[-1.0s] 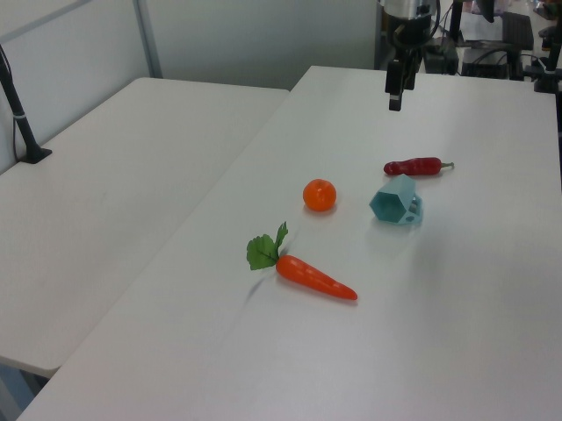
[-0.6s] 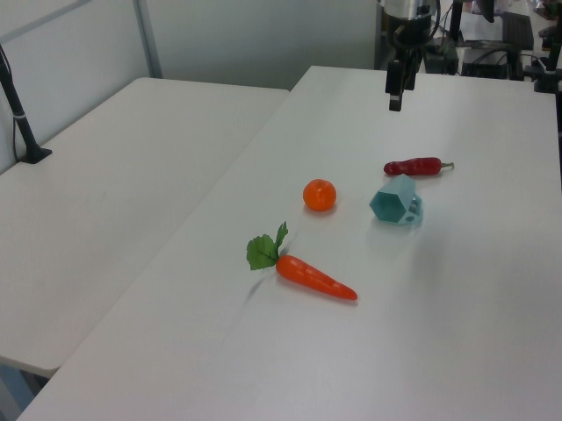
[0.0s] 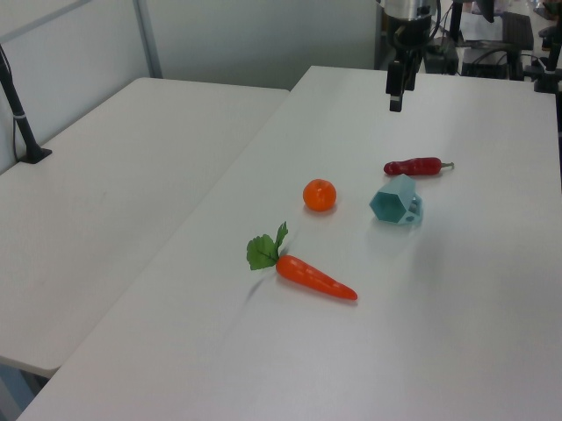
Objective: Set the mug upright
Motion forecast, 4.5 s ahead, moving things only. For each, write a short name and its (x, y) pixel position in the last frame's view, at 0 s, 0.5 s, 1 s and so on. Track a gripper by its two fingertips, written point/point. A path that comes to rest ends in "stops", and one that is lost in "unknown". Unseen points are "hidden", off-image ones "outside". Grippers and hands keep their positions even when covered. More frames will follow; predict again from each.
light blue mug: (396, 201) (396, 201) (396, 201) (399, 201) (402, 189) (398, 172) (375, 194) (367, 207) stops
gripper: (413, 91)/(400, 110) (415, 114)/(406, 144) (408, 163)/(400, 201) (409, 177)/(404, 206) (412, 175)/(411, 180) (408, 159)/(407, 163) (383, 179)/(382, 183) (371, 194)/(371, 197) (373, 160)/(370, 179) (407, 86)/(399, 104)

